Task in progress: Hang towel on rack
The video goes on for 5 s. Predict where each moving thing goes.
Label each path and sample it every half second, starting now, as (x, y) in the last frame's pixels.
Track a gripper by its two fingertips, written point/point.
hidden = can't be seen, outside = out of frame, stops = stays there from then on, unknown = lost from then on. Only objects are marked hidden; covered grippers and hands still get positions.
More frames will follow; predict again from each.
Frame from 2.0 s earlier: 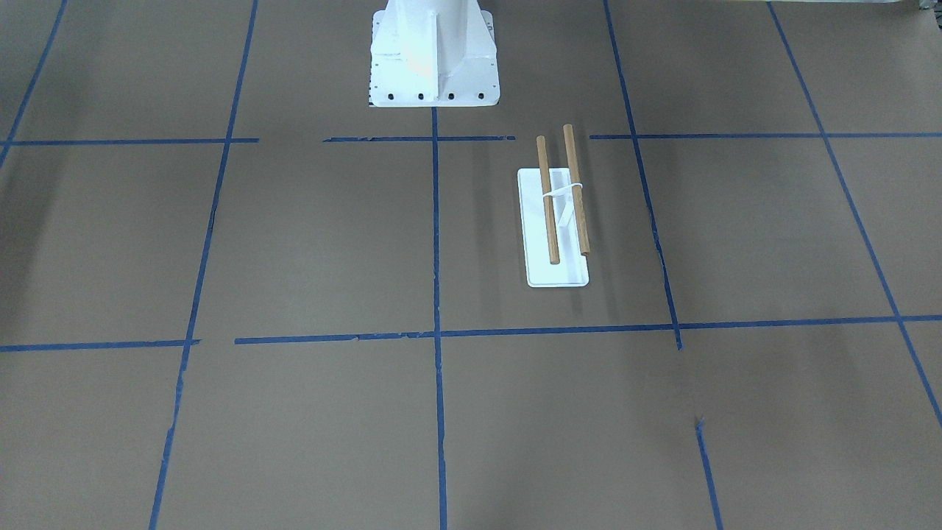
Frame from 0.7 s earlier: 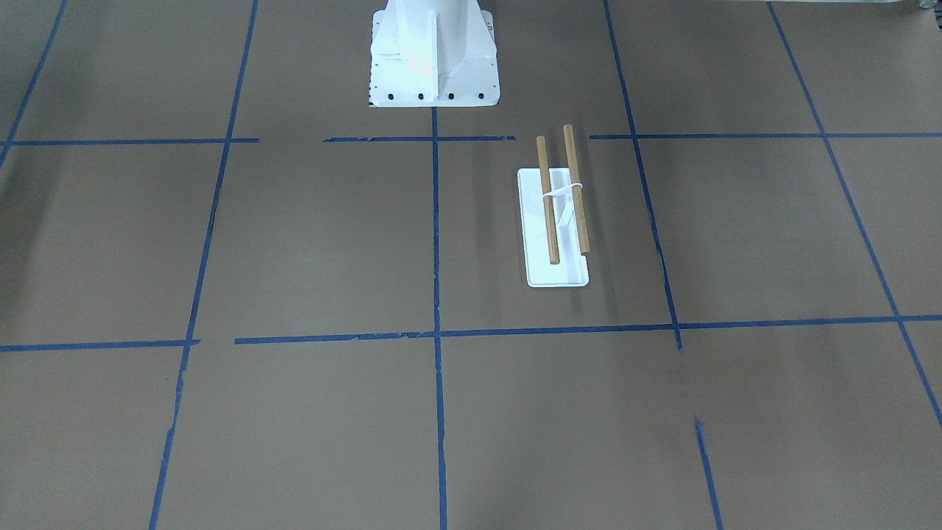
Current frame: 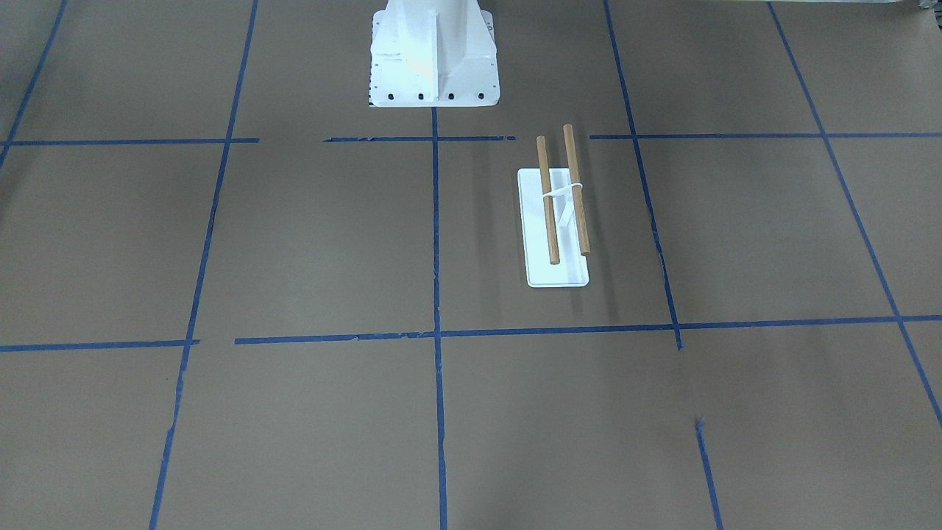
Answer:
purple towel: hidden hidden hidden hidden hidden hidden (2, 370) (128, 337) (266, 284) (337, 239) (397, 198)
robot's left gripper: outside outside outside outside outside outside outside outside (933, 249)/(893, 232) (791, 237)/(775, 219) (647, 216)/(632, 200)
robot's right gripper: outside outside outside outside outside outside outside (102, 305)/(91, 309) (279, 245)/(270, 249) (371, 193)/(362, 197) (399, 162)/(391, 167)

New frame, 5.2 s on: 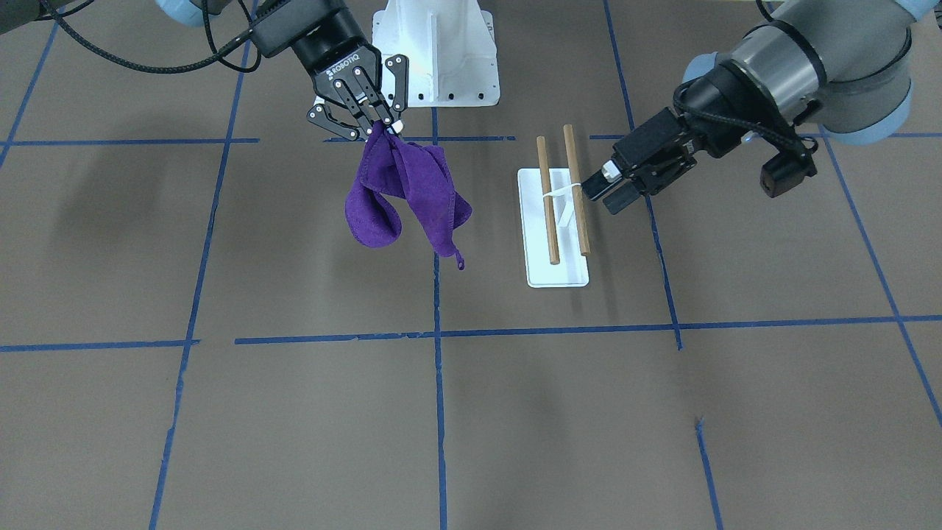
purple towel: (405, 190) (416, 170) (427, 150) (429, 145) (429, 145) (435, 152) (460, 186) (485, 219) (487, 222) (481, 213) (460, 183)
robot's left gripper: (609, 209)/(590, 195) (531, 199)/(500, 184) (502, 195)/(468, 179) (485, 186)/(449, 169) (478, 181)/(443, 165) (457, 174)/(452, 172) (455, 171)/(454, 170) (456, 169)/(456, 168) (457, 169)/(456, 169) (457, 163)/(456, 162) (434, 137)/(433, 136)
robot's right gripper: (405, 156)/(397, 161) (420, 131)/(412, 137) (430, 115)/(423, 121) (432, 113)/(424, 119) (432, 112)/(424, 118) (432, 109)/(424, 115) (431, 106)/(424, 111) (446, 77)/(405, 110) (444, 63)/(387, 110) (360, 71)/(303, 115) (199, 110)/(134, 146)

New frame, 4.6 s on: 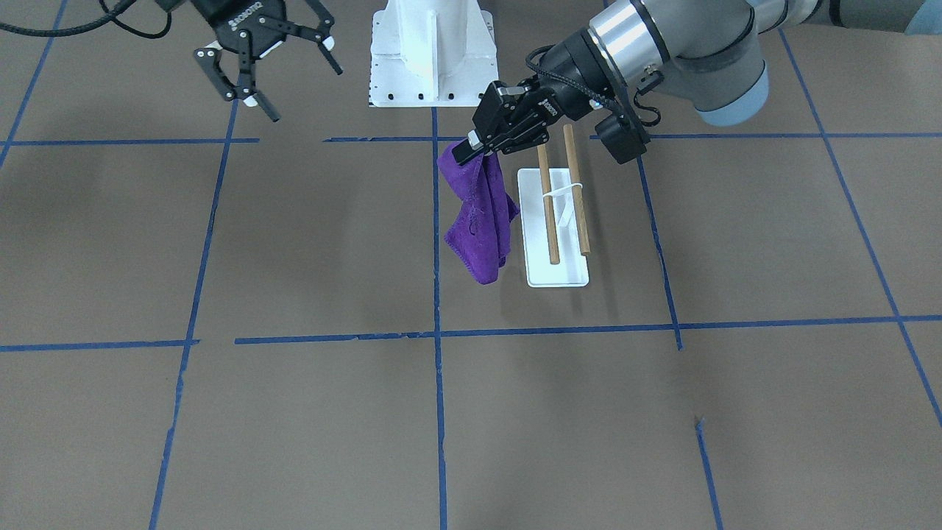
purple towel: (480, 211) (455, 175) (467, 164) (505, 171) (543, 177) (579, 187) (567, 193) (554, 200) stops
robot's left gripper: (455, 159)/(454, 159) (432, 130)/(431, 130) (446, 122)/(445, 121) (484, 106)/(482, 106) (564, 138)/(563, 138) (653, 173)/(652, 173) (677, 198)/(667, 202) (696, 188)/(646, 202) (735, 183)/(670, 196) (830, 205)/(753, 209) outside/(902, 227)
robot's right gripper: (330, 78)/(273, 121) (157, 119)/(91, 153) (32, 169)/outside outside outside outside outside outside stops

